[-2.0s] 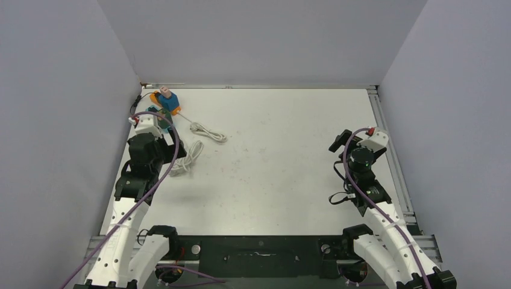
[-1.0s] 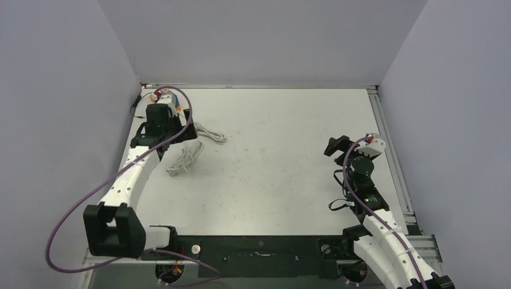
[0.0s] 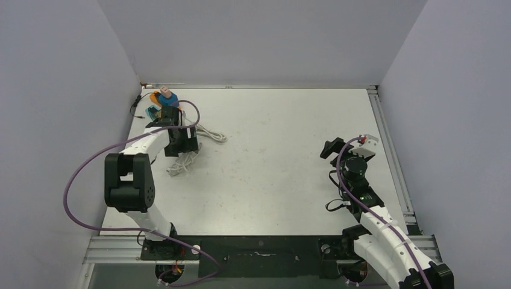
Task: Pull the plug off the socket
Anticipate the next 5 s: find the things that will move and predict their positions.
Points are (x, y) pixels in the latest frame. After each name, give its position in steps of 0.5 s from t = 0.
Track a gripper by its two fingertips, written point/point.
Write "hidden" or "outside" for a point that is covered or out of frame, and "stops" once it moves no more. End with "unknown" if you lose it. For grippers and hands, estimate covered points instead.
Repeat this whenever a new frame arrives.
teal power strip: (163, 124) (169, 126) (177, 129) (190, 135) (218, 149) (243, 162) hidden hidden hidden (244, 163) (244, 163)
dark green cube adapter: hidden hidden (181, 127) (192, 132) (223, 146) (247, 159) hidden hidden hidden (250, 161) (250, 161)
black plug with thin cable: (158, 116) (163, 119) (169, 124) (181, 130) (211, 143) (237, 154) hidden hidden hidden (239, 156) (239, 156)
large white cord bundle: (185, 159) (193, 163) (203, 167) (219, 173) (245, 189) (262, 209) stops
robot's left gripper: (179, 155)/(196, 152) (186, 155)/(191, 154) (199, 158)/(204, 158) (223, 167)/(228, 168) (249, 183)/(253, 185) (266, 203)/(270, 208) (251, 166)/(266, 179) (208, 132)/(228, 129) (214, 136)/(234, 135) (217, 141)/(236, 140) (219, 144)/(238, 142)
robot's right gripper: (327, 142)/(348, 150) (326, 142)/(348, 150) (327, 142)/(348, 151) (327, 143)/(349, 151) (325, 144)/(347, 152) (322, 144)/(344, 152) (305, 146)/(328, 148) (269, 155)/(288, 147) (246, 170)/(263, 155) (237, 165)/(253, 150) (238, 165)/(252, 152)

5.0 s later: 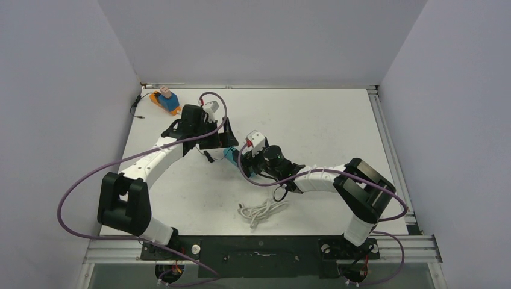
teal power strip: (244, 163) (244, 163) (245, 165) (258, 175) stops
dark green cube adapter: (250, 161) (250, 163) (251, 167) (261, 178) (263, 178) stops
black plug with thin cable: (239, 156) (240, 157) (243, 160) (254, 170) stops
large white cord bundle: (263, 211) (263, 211) (262, 212) (266, 220) stops
robot's left gripper: (219, 145)/(238, 143) (222, 149)/(240, 146) (222, 150)/(240, 147) (225, 151)/(243, 148) (236, 159)/(252, 156) (244, 162)/(256, 159) (246, 163)/(254, 161) (248, 164)/(255, 163) stops
robot's right gripper: (238, 165)/(252, 152) (241, 167)/(253, 157) (243, 169)/(254, 160) (254, 181)/(267, 171) (253, 175)/(272, 162) (254, 175)/(272, 163) (254, 177)/(270, 164) (254, 177)/(270, 166) stops

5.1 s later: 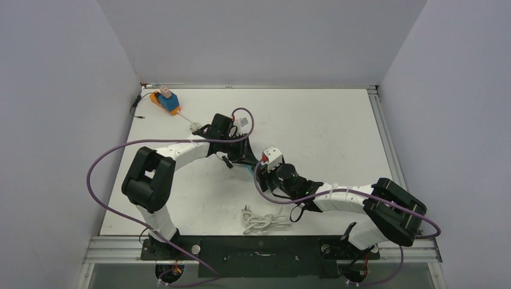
dark green cube adapter: (267, 177) (270, 174) (271, 174) (269, 175) (269, 176) (271, 175) (273, 173) (270, 176) (269, 176) (274, 175) (312, 156)
robot's right gripper: (257, 176)/(269, 167) (261, 172)/(272, 165) (261, 172)/(272, 165) (259, 175)/(271, 166) (259, 175)/(271, 166) (262, 171)/(274, 164) (262, 172)/(274, 164) (260, 174)/(272, 166) (260, 174)/(273, 166) (262, 170)/(274, 162) (304, 150)/(319, 151)

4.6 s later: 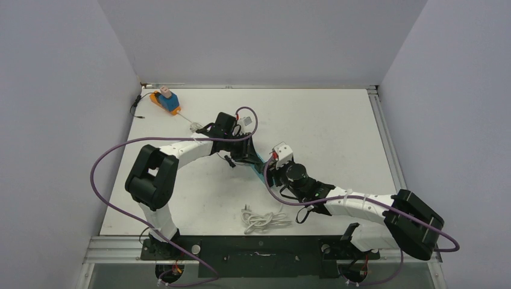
dark green cube adapter: (275, 174) (321, 151) (327, 150) stops
robot's left gripper: (255, 162)/(259, 162) (255, 163)/(259, 162) (255, 163)/(260, 162) (256, 163)/(260, 162) (250, 165)/(262, 163) (242, 161)/(259, 161) (230, 151)/(248, 149) (231, 152)/(249, 150) (232, 153)/(249, 150) (233, 155)/(250, 152) (234, 159)/(251, 156)
robot's right gripper: (263, 170)/(276, 161) (314, 150)/(329, 153) (319, 155)/(333, 160) (315, 154)/(336, 161) (314, 151)/(335, 158) (290, 154)/(311, 152) (274, 167)/(294, 158) (262, 170)/(280, 160) (256, 171)/(270, 162) (254, 167)/(262, 162) (256, 168)/(262, 165)

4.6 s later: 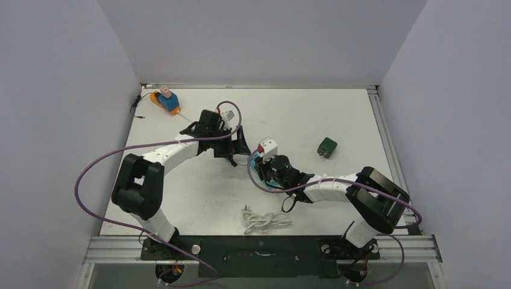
robot's left gripper: (233, 155)/(250, 153) (234, 161)/(250, 157) (242, 161)/(254, 156) (246, 162)/(255, 156) (251, 159)/(255, 157) (252, 158)/(256, 155) (253, 157)/(256, 154) (252, 157)/(255, 155) (249, 161)/(253, 158) stops

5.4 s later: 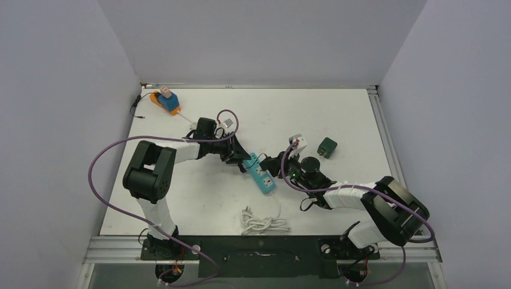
teal power strip: (260, 173) (259, 173) (259, 173) (258, 173) (263, 159) (271, 140) stops
black plug with thin cable: (267, 164) (273, 164) (312, 155) hidden hidden hidden hidden hidden hidden hidden hidden
large white cord bundle: (265, 223) (265, 223) (265, 223) (265, 223) (265, 216) (271, 195) stops
robot's left gripper: (247, 160)/(250, 158) (247, 161)/(250, 158) (246, 161)/(249, 158) (246, 159)/(249, 157) (248, 150)/(252, 147) (262, 126)/(265, 124) (259, 123)/(268, 120) (240, 117)/(258, 117) (197, 121)/(218, 116) (203, 137)/(217, 132) (209, 134)/(210, 133)
robot's right gripper: (264, 161)/(269, 159) (266, 161)/(272, 158) (313, 144)/(320, 145) (335, 152)/(342, 155) (339, 154)/(345, 158) (330, 153)/(341, 160) (326, 150)/(344, 161) stops

